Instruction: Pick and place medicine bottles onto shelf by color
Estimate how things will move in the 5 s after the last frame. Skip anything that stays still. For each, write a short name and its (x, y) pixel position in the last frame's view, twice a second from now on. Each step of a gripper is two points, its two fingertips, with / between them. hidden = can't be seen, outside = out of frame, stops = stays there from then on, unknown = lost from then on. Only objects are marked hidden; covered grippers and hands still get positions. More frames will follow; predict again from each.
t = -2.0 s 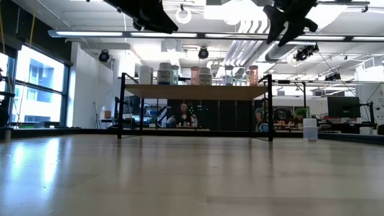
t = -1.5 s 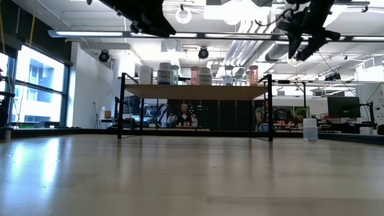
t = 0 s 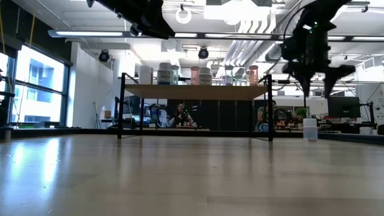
small translucent bottle with white cap: (310, 130) (310, 130) (312, 130) (314, 130) (316, 122) (304, 98) (287, 70) (274, 43) (259, 39) (245, 36) (234, 41)
robot's left gripper: (169, 38)/(175, 36) (169, 38)/(175, 36) (169, 38)/(175, 36) (168, 39)/(174, 37) (167, 42)/(173, 40) (167, 42)/(172, 40) (168, 41)/(172, 40) (167, 41)/(172, 40) (167, 42)/(172, 41) (166, 44)/(171, 43) (166, 45)/(170, 44)
robot's right gripper: (307, 97)/(325, 99) (303, 113)/(322, 116) (305, 123)/(322, 125) (309, 123)/(318, 124) (310, 115)/(320, 117) (302, 89)/(310, 93) (285, 64)/(291, 70) (277, 32)/(281, 38) (263, 27)/(268, 32) (243, 23)/(249, 28) (233, 34)/(239, 38)

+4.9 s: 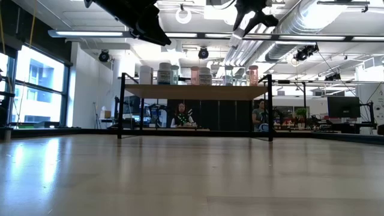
small translucent bottle with white cap: (236, 38) (229, 51) (221, 41) (224, 51) (229, 64) (233, 74) (233, 76) (230, 76) (230, 76) (230, 78) (230, 80)
robot's left gripper: (166, 45)/(170, 44) (166, 45)/(170, 44) (166, 45)/(170, 44) (166, 45)/(170, 44) (165, 45)/(170, 44) (165, 45)/(170, 44) (165, 45)/(170, 44) (165, 45)/(170, 44) (165, 45)/(170, 44) (165, 45)/(170, 44) (163, 37)/(168, 35)
robot's right gripper: (235, 31)/(241, 36) (227, 44)/(233, 47) (220, 31)/(225, 36) (223, 43)/(229, 48) (227, 58)/(234, 61) (230, 68)/(236, 70) (229, 69)/(236, 71) (227, 72)/(234, 74) (227, 73)/(235, 75) (224, 73)/(237, 76) (221, 65)/(233, 69)

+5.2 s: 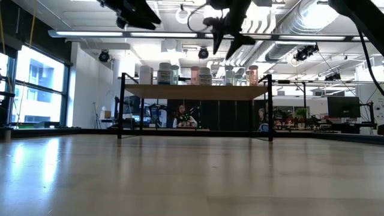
robot's left gripper: (157, 29)/(162, 25) (131, 30)/(133, 20) (116, 57)/(116, 46) (110, 78)/(110, 68) (110, 80)/(109, 73) stops
robot's right gripper: (215, 55)/(226, 60) (199, 33)/(207, 40) (193, 21)/(199, 29) outside/(209, 2) outside outside/(271, 8) (282, 17)/(282, 33) (293, 35)/(288, 52) (301, 47)/(294, 65) stops

